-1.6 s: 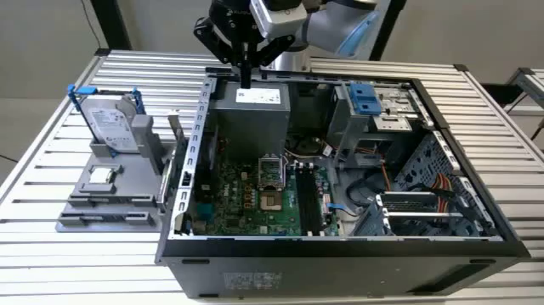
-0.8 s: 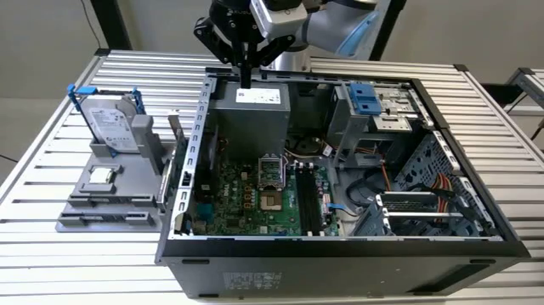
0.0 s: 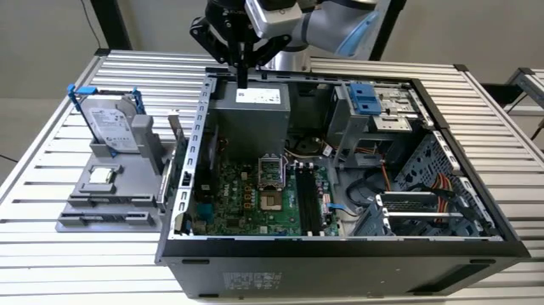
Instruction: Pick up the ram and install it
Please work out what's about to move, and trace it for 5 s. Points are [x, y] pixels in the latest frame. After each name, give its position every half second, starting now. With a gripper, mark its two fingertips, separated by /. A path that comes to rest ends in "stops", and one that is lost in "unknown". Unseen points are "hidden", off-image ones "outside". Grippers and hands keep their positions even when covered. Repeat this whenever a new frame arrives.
gripper: [242, 85]/[242, 85] [237, 85]/[237, 85] [233, 84]/[233, 84] [228, 84]/[228, 84] [224, 84]/[224, 84] [220, 84]/[220, 84] [215, 84]/[215, 84] [210, 84]/[210, 84] [205, 84]/[205, 84] [200, 83]/[200, 83] [194, 83]/[194, 83]

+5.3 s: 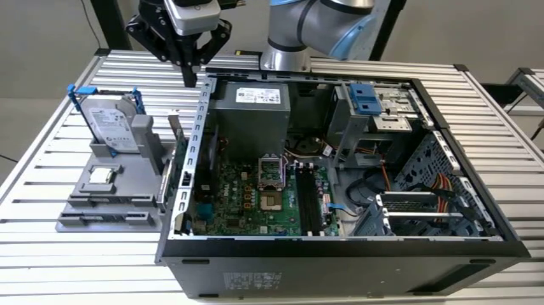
gripper: [191, 83]/[191, 83] [186, 83]/[186, 83] [182, 83]/[182, 83] [177, 83]/[177, 83] [172, 83]/[172, 83] [168, 82]/[168, 82] [164, 82]/[164, 82] [159, 82]/[159, 82] [154, 82]/[154, 82] [150, 82]/[150, 82] [146, 82]/[146, 82]

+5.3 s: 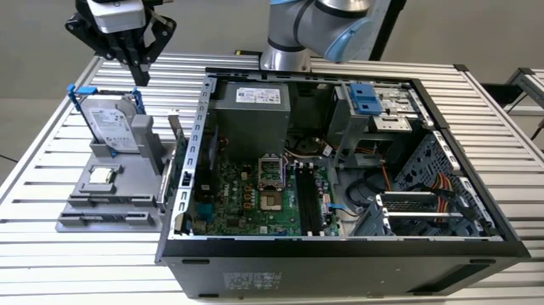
gripper: [143, 82]/[143, 82] [138, 82]/[138, 82] [131, 81]/[131, 81] [126, 81]/[126, 81] [120, 81]/[120, 81] [115, 81]/[115, 81] [110, 81]/[110, 81] [105, 81]/[105, 81] [100, 81]/[100, 81] [96, 80]/[96, 80] [93, 80]/[93, 80]

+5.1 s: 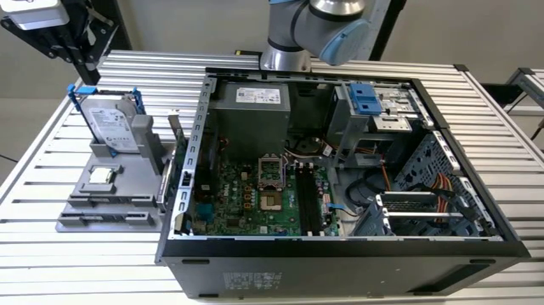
gripper: [92, 80]/[92, 80] [92, 80]/[92, 80] [92, 81]/[92, 81] [91, 83]/[91, 83] [90, 85]/[90, 85] [88, 88]/[88, 88] [87, 91]/[87, 91] [85, 93]/[85, 93] [84, 95]/[84, 95] [83, 98]/[83, 98] [81, 101]/[81, 101]

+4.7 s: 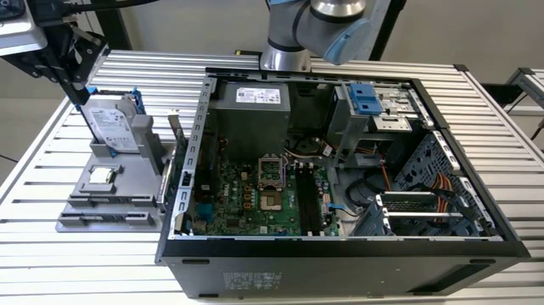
gripper: [82, 100]/[82, 100] [80, 103]/[80, 103] [78, 106]/[78, 106] [74, 109]/[74, 109] [71, 112]/[71, 112] [69, 115]/[69, 115] [66, 118]/[66, 118] [64, 121]/[64, 121] [62, 123]/[62, 123] [59, 126]/[59, 126] [57, 130]/[57, 130]

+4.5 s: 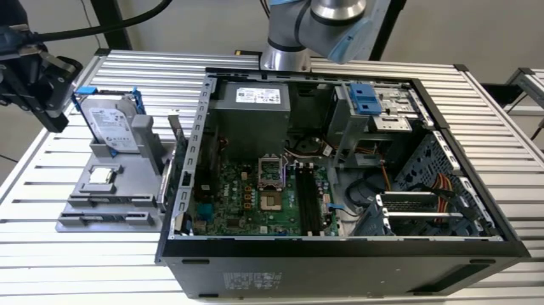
gripper: [59, 126]/[59, 126] [57, 130]/[57, 130] [54, 134]/[54, 134] stops

